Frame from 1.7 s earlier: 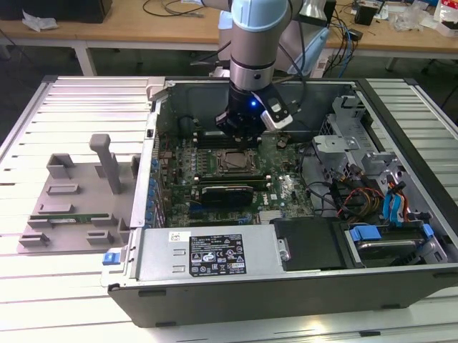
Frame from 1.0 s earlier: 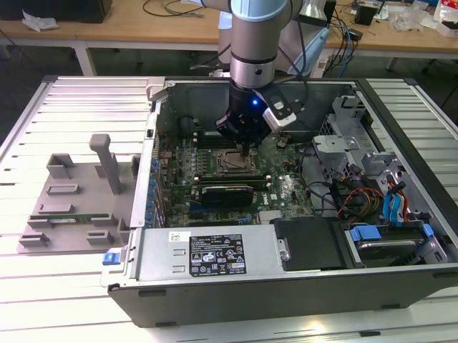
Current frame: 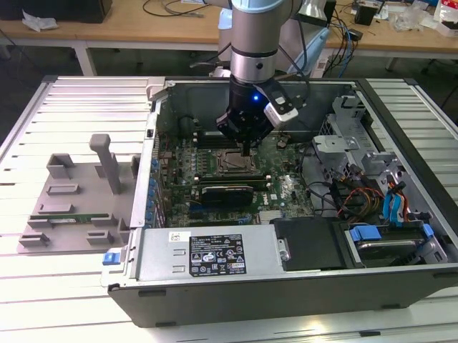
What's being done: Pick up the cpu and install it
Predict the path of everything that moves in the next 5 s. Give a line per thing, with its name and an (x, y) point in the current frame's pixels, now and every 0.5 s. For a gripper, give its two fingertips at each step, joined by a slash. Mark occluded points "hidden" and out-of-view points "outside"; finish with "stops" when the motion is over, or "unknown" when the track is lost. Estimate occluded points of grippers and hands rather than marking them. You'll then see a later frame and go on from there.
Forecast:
gripper: (245, 155)/(244, 156) (245, 155)/(245, 155) (245, 153)/(245, 153) (246, 150)/(246, 150) (247, 146)/(246, 146) (247, 146)/(246, 146) (247, 145)/(246, 146) (247, 146)/(246, 146) (247, 149)/(247, 149) (248, 154)/(248, 154) (249, 161)/(249, 161)

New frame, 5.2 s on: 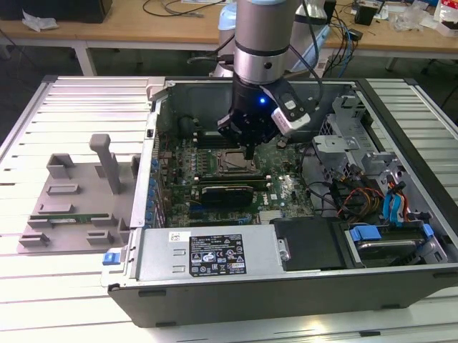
gripper: (248, 159)/(248, 159) (247, 159)/(247, 159) (241, 164)/(241, 164) (230, 167)/(230, 167) (227, 170)/(226, 170) (225, 172)/(225, 172) (223, 174)/(223, 174) (221, 175)/(221, 175) (219, 175)/(219, 175) (215, 176)/(215, 176) (214, 177)/(213, 177)

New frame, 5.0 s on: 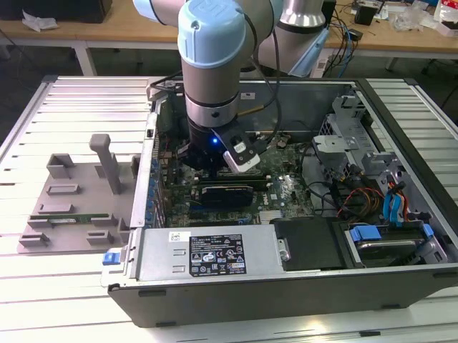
gripper: (214, 177)/(213, 177) (213, 176)/(213, 176) (213, 175)/(213, 175) (213, 175)/(213, 175) (214, 174)/(214, 174) (224, 174)/(224, 174) (228, 174)/(228, 174) (234, 174)/(234, 174) (238, 173)/(238, 173) (241, 173)/(241, 173) (245, 172)/(244, 172)

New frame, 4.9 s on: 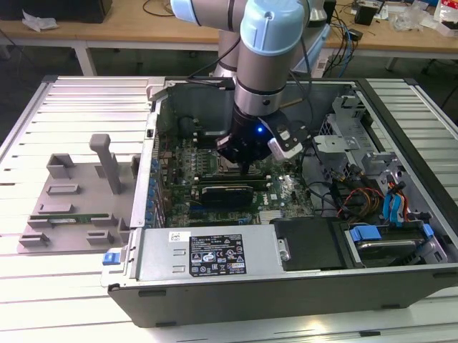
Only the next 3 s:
gripper: (244, 172)/(244, 172) (246, 171)/(246, 171) (247, 163)/(246, 163) (247, 155)/(247, 155) (248, 152)/(247, 152) (248, 149)/(248, 149) (248, 147)/(248, 147)

